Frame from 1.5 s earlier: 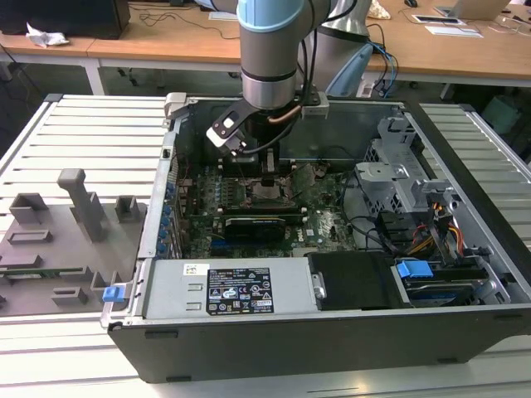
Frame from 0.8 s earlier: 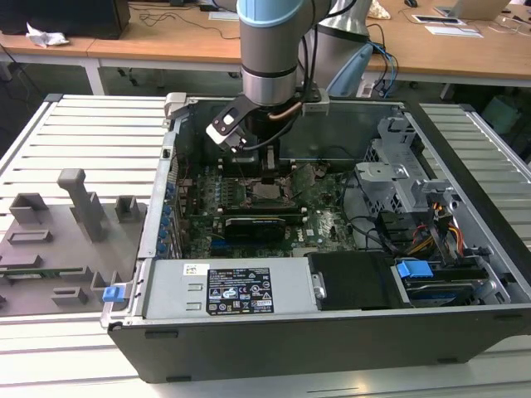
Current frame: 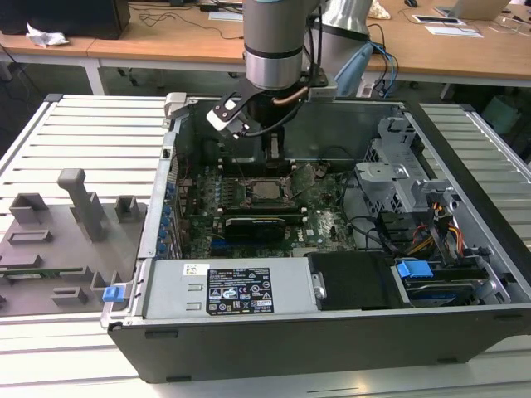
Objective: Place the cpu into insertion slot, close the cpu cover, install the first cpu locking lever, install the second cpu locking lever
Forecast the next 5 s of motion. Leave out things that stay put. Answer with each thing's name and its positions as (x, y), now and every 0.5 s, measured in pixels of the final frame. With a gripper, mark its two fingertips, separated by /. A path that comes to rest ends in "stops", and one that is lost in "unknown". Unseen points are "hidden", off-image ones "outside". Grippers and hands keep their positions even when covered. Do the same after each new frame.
gripper: (269, 179)/(269, 179) (286, 172)/(286, 172) (289, 172)/(289, 172) (290, 171)/(290, 171) (291, 166)/(291, 166) (295, 166)/(295, 165) (298, 166)/(298, 166) (304, 167)/(303, 167) (308, 168)/(308, 168) stops

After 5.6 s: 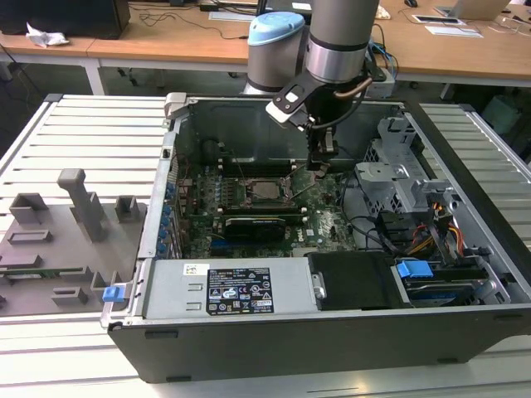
gripper: (313, 169)/(313, 169) (316, 169)/(316, 169) (320, 169)/(320, 169) (323, 170)/(323, 170) (324, 172)/(324, 171) (324, 174)/(324, 174) (322, 174)/(322, 174) (320, 174)/(320, 173) (314, 174)/(314, 173) stops

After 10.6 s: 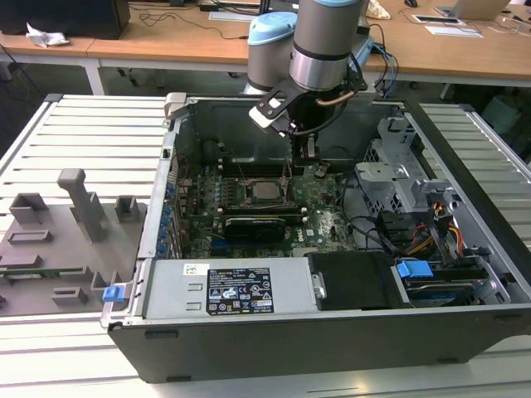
metal CPU socket cover: (286, 177) (280, 180) (274, 184) (269, 187) stops
gripper: (296, 174)/(296, 173) (293, 174)/(293, 174) (288, 177)/(288, 177) (273, 180)/(273, 179) (264, 184)/(264, 184) (261, 187)/(261, 187) (258, 189)/(257, 188) (257, 189)/(257, 189) (257, 191)/(257, 191) (259, 190)/(258, 190) (259, 186)/(259, 185)

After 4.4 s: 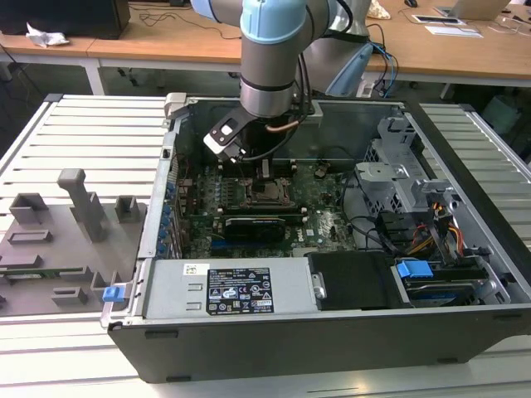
gripper: (258, 191)/(258, 190) (259, 186)/(259, 185) (262, 186)/(262, 185) (266, 186)/(266, 185) (270, 186)/(270, 185) (270, 185)/(270, 184) (271, 178)/(270, 178) (272, 170)/(271, 170) (272, 160)/(272, 160) stops

